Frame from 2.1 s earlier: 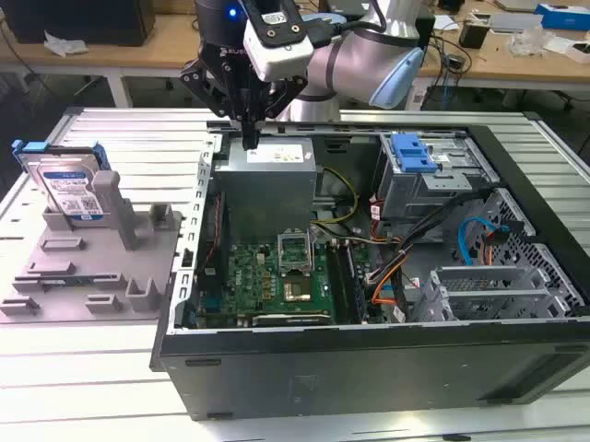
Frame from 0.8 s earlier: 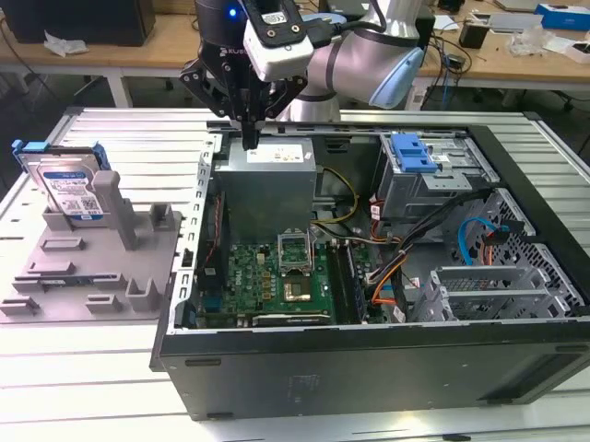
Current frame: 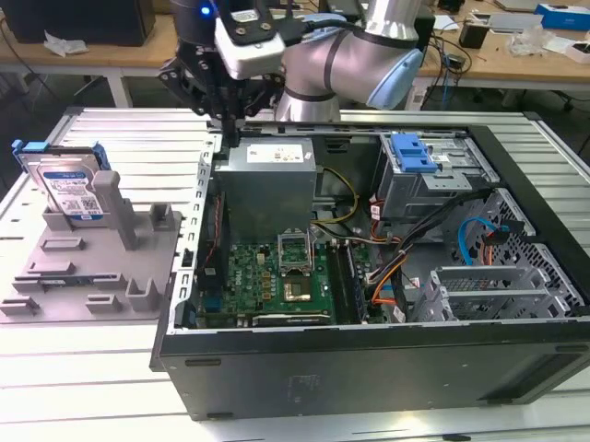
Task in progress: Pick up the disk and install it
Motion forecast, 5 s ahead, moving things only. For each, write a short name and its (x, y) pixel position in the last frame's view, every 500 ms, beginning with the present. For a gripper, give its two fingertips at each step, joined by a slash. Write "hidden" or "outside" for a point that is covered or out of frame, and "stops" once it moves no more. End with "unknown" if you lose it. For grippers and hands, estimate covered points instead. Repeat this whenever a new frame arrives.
gripper: (233, 142)/(233, 142) (201, 136)/(201, 136) (179, 134)/(178, 134) (158, 131)/(158, 131) (133, 129)/(133, 129) (103, 126)/(103, 126) (84, 124)/(83, 124) (62, 122)/(62, 122) stops

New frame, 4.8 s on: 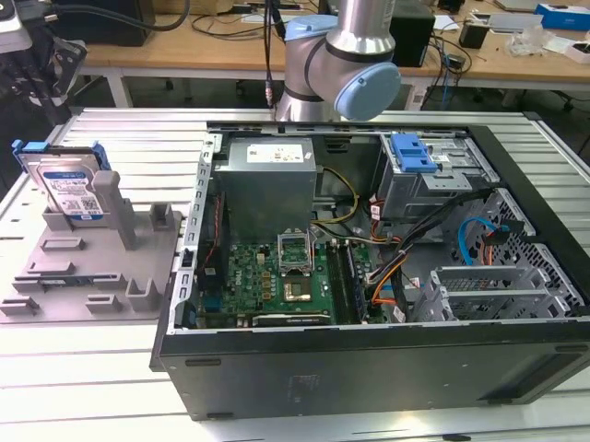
gripper: (62, 122)/(62, 122) (62, 122)/(62, 122) (62, 122)/(61, 122) (61, 122)/(60, 122) (71, 119)/(49, 124) (75, 117)/(42, 125) (73, 116)/(42, 126) (72, 116)/(42, 127) (71, 116)/(42, 129) stops

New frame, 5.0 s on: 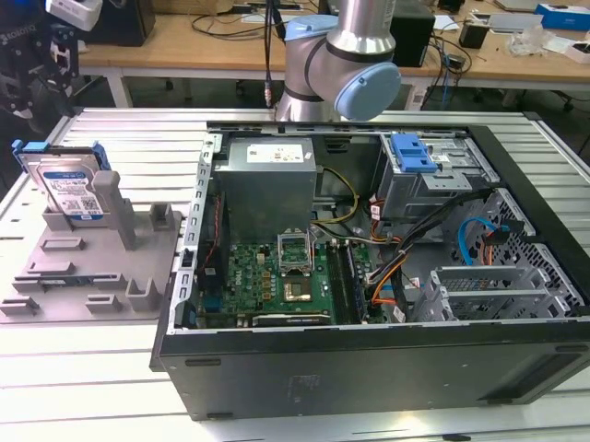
gripper: (67, 117)/(43, 132) (65, 118)/(44, 133) (63, 118)/(46, 135) (61, 119)/(47, 136) (60, 119)/(47, 136) (64, 119)/(52, 135) (62, 117)/(50, 134) (57, 119)/(44, 136) (52, 119)/(39, 135) (45, 120)/(32, 136) (44, 123)/(31, 139)

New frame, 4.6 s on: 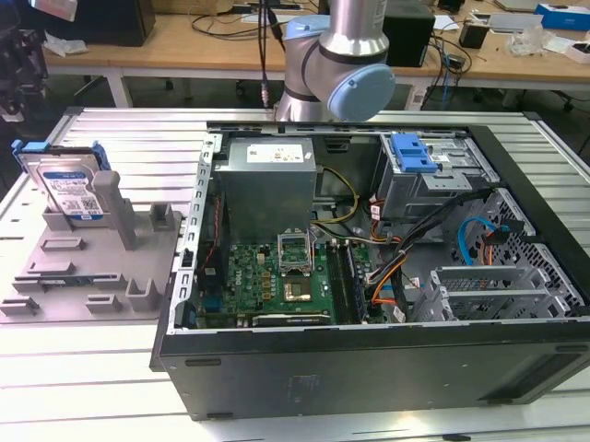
gripper: (44, 120)/(32, 136) (44, 123)/(32, 139) (44, 126)/(32, 142) (42, 131)/(30, 147) (42, 135)/(31, 152) (45, 140)/(33, 156) (46, 142)/(35, 159) (48, 146)/(37, 162) (51, 148)/(40, 164) (51, 151)/(41, 168) (53, 155)/(42, 171)

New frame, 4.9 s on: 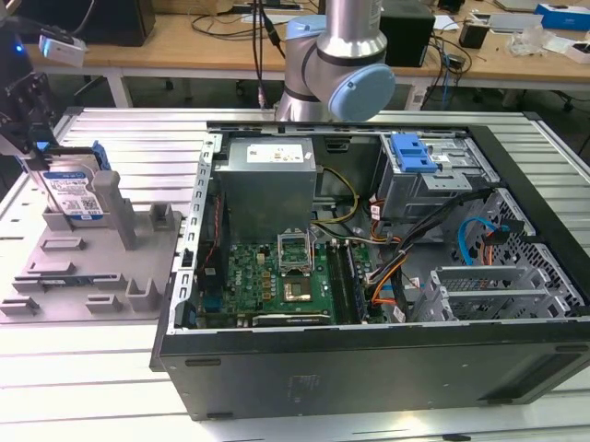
hard disk in blue caddy: (70, 185) (70, 185) (70, 185) (70, 185) (70, 185) (70, 185) (70, 185) (70, 183) (69, 179) (68, 174) (67, 170)

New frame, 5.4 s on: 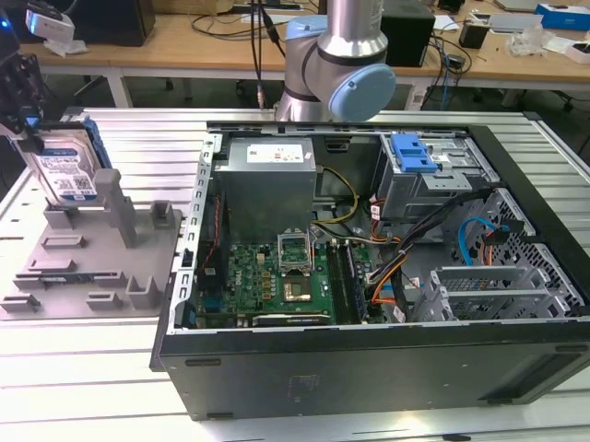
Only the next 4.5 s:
hard disk in blue caddy: (65, 163) (62, 155) (59, 147) (54, 134) (48, 118) (43, 105) (38, 92) (30, 71) (26, 61) (26, 61)
gripper: (42, 139)/(35, 151) (39, 131)/(31, 143) (34, 121)/(26, 133) (29, 111)/(21, 123) (19, 89)/(10, 101) (13, 78)/(4, 90) (4, 60)/outside outside outside outside

